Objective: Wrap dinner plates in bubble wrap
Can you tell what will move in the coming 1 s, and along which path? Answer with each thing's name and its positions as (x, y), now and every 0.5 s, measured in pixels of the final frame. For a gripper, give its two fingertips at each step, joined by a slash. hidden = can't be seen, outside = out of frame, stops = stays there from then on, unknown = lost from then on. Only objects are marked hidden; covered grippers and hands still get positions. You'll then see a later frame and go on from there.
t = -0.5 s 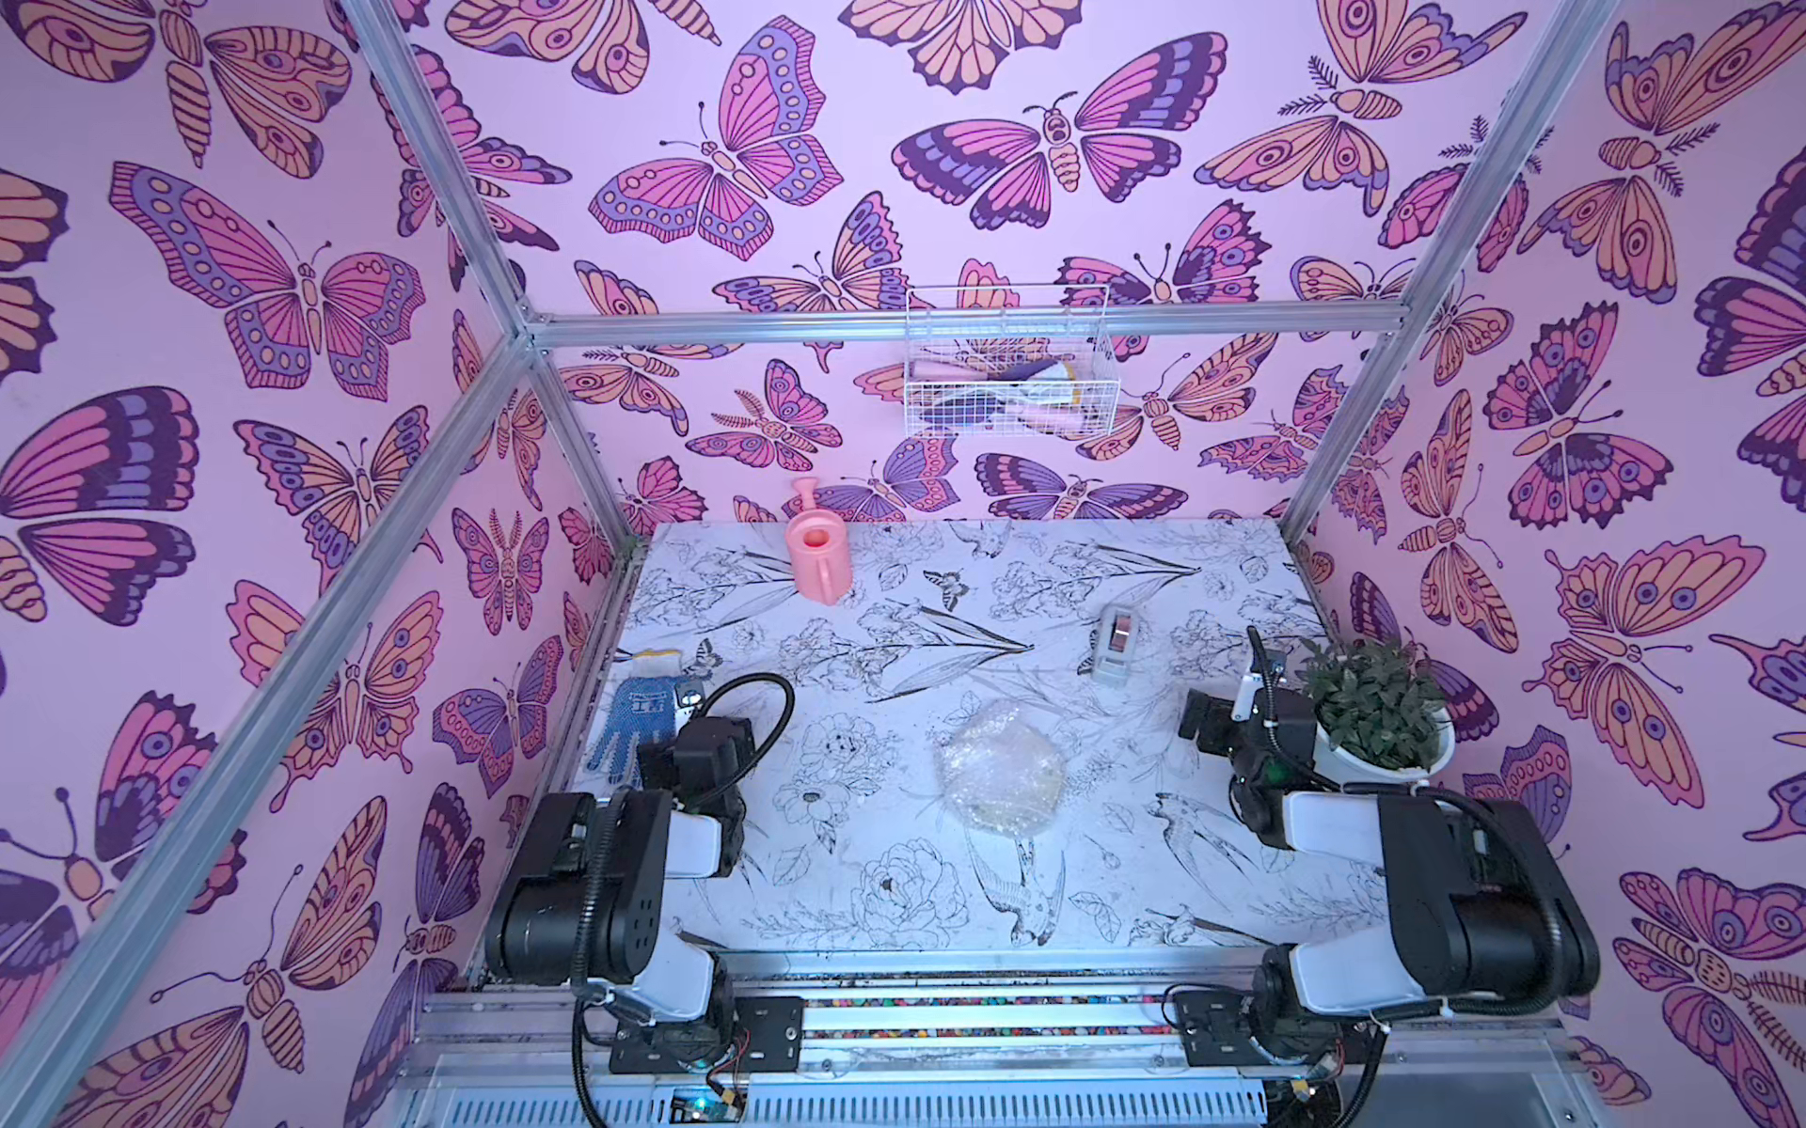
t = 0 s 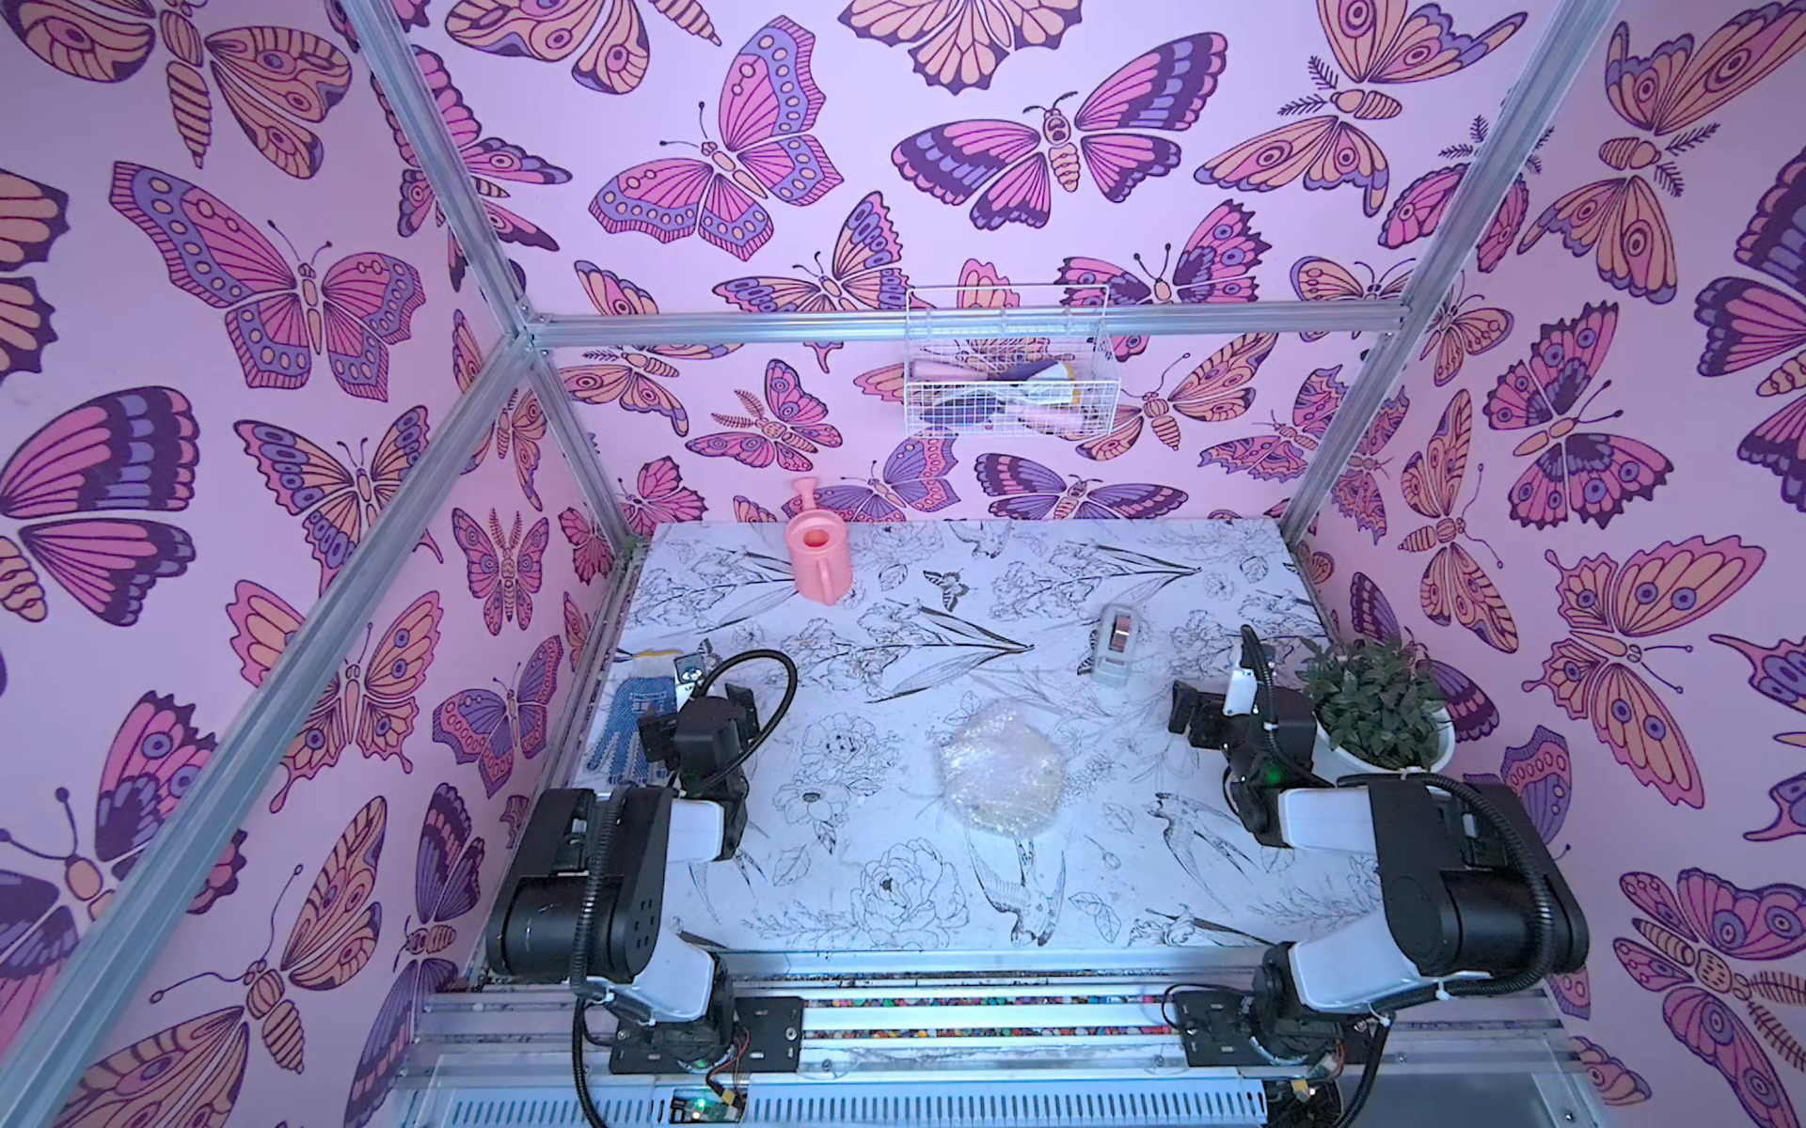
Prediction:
robot's left gripper: (655, 706)/(725, 688) (655, 706)/(725, 687) (705, 690)/(774, 687)

